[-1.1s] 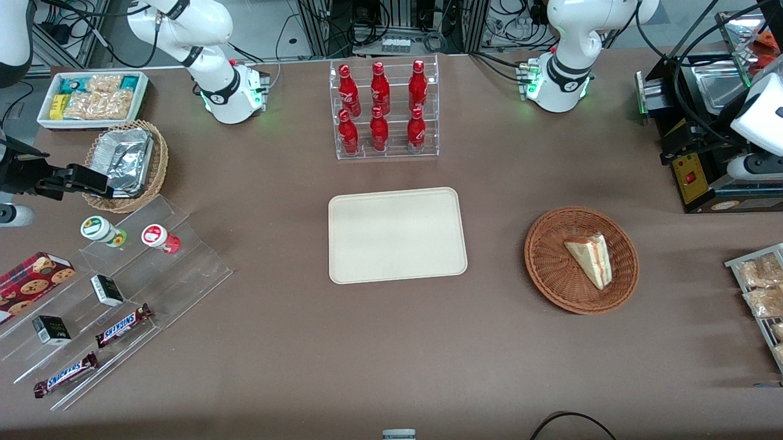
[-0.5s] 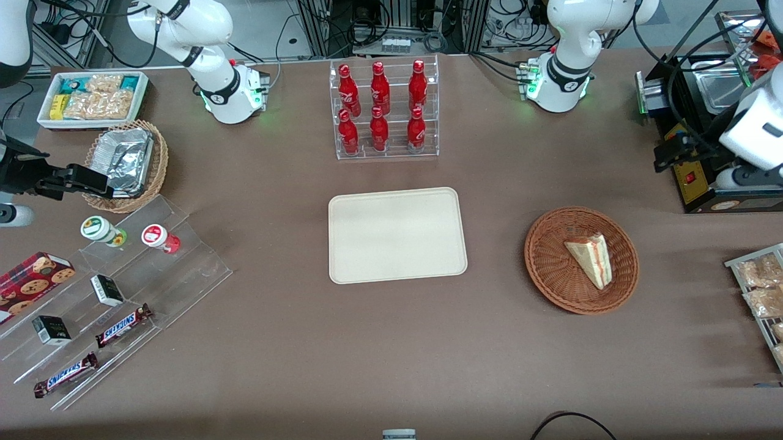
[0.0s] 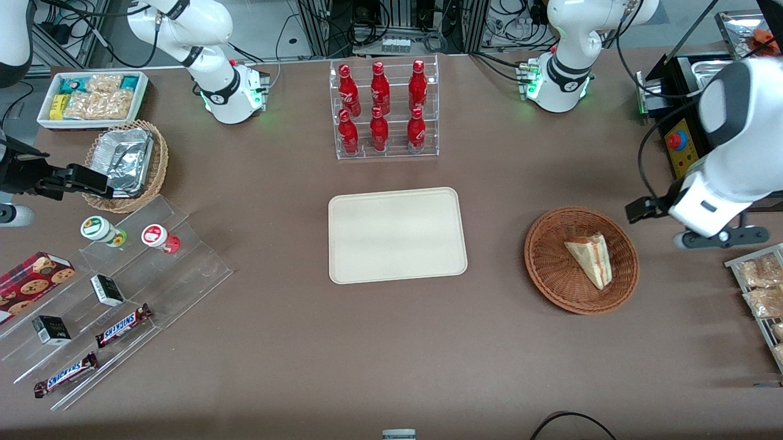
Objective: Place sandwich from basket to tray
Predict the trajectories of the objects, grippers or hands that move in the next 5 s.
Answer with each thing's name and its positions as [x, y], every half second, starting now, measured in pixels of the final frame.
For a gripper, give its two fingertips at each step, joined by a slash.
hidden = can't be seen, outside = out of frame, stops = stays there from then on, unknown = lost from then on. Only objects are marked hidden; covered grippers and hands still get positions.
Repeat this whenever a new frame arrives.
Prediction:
triangular sandwich: [592, 259] [592, 259] [592, 259] [593, 260] [594, 262] [562, 260] [501, 255] [440, 250] [411, 246] [393, 242] [391, 242]
gripper: [632, 219]/[677, 215] [603, 245]/[638, 233] [586, 250]/[617, 238] [580, 253]/[610, 241] [586, 252]/[600, 246] [596, 242]/[603, 239] [515, 223]/[521, 222] [432, 227]/[438, 227] [399, 232]/[405, 232] [388, 228]/[394, 228] [382, 226]/[409, 226]

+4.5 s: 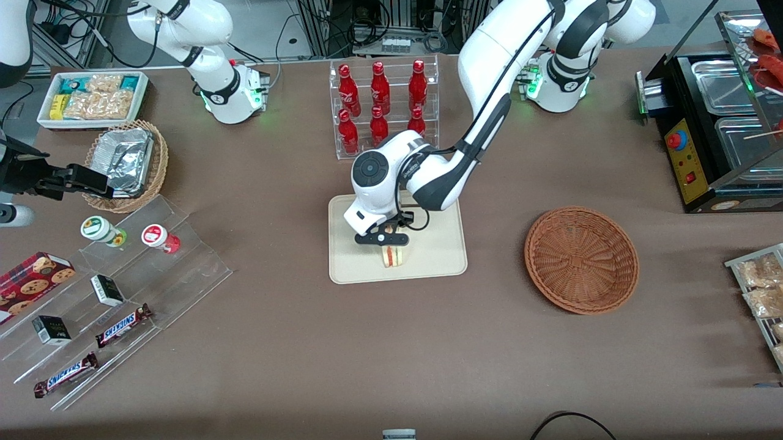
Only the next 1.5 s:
gripper: [387, 228]/[394, 228] [382, 226]/[411, 225] [447, 231]/[488, 223] [554, 214]/[601, 209]

